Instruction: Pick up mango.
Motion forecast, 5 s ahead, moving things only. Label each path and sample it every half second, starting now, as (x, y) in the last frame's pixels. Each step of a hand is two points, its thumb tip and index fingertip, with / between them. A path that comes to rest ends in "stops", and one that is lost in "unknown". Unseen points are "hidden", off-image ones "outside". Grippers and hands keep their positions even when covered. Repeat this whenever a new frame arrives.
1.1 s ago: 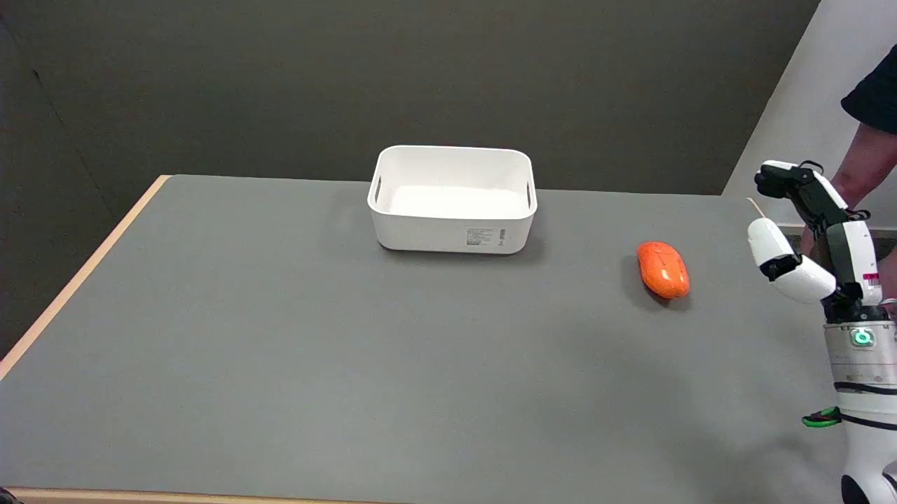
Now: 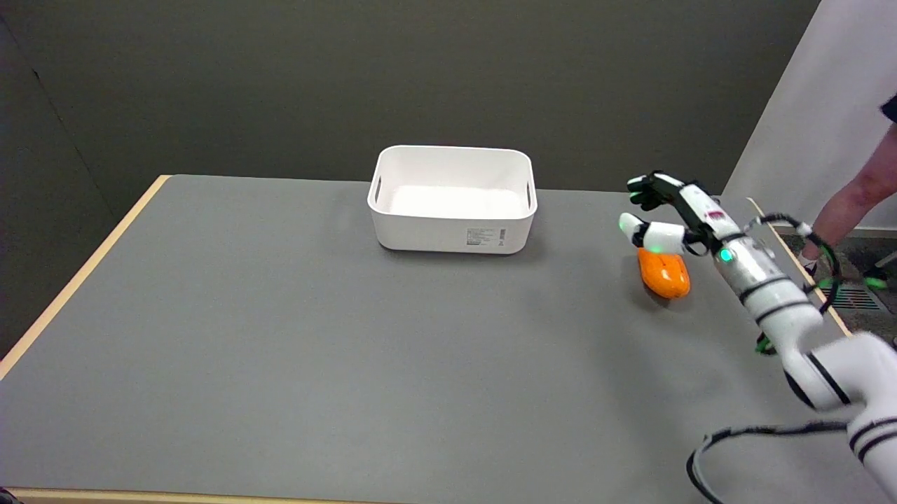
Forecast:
orange mango: (664, 270) (664, 270) (664, 270) (664, 270) (664, 270) (665, 270) (665, 270) (665, 267) (663, 257) (658, 246) (654, 240)
white five-fingered robot hand: (625, 220)/(631, 186) (645, 192)/(655, 160) (684, 179)/(697, 143) (682, 205)/(715, 182) (680, 230)/(734, 222) (657, 238)/(720, 232) (628, 240)/(699, 236) (608, 244)/(682, 238) (599, 250)/(671, 239) (597, 250)/(668, 234) (599, 236)/(671, 217)

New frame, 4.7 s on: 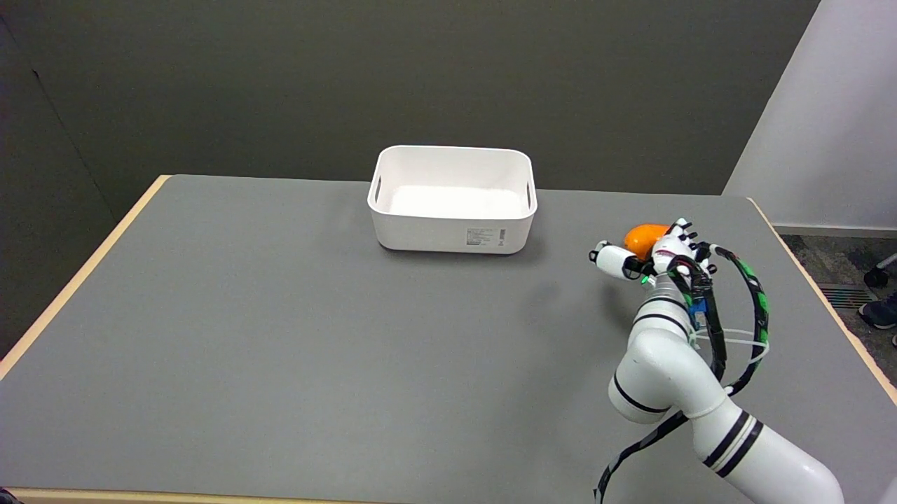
orange mango: (655, 241) (653, 239) (653, 239) (653, 239) (653, 239) (653, 239) (653, 239) (659, 241) (668, 225) (677, 183) (684, 148)
white five-fingered robot hand: (600, 246)/(671, 230) (598, 230)/(671, 209) (587, 224)/(650, 176) (628, 242)/(666, 176) (651, 258)/(665, 190) (655, 264)/(653, 196) (641, 267)/(633, 201) (636, 266)/(629, 211) (638, 244)/(636, 200) (639, 195)/(643, 154) (639, 155)/(649, 118)

